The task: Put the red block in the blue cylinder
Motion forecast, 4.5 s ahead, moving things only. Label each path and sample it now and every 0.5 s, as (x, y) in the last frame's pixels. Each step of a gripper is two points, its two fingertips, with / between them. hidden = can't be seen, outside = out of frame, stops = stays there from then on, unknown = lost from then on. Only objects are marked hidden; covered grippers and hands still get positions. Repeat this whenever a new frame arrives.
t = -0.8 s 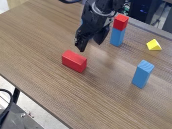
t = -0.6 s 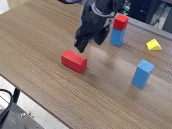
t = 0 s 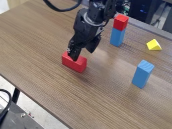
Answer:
long red block: (74, 61) (74, 61) (74, 61) (74, 61) (99, 48) (130, 39) (144, 45) (148, 51) (148, 54) (148, 56)
black robot gripper: (75, 60)/(91, 52) (73, 63)/(87, 53) (72, 68)/(85, 56) (72, 68)/(80, 59) (96, 54)/(103, 47) (127, 46)/(134, 39) (141, 52)/(147, 44) (144, 58)/(151, 50) (144, 61)/(151, 53) (144, 64)/(151, 55)

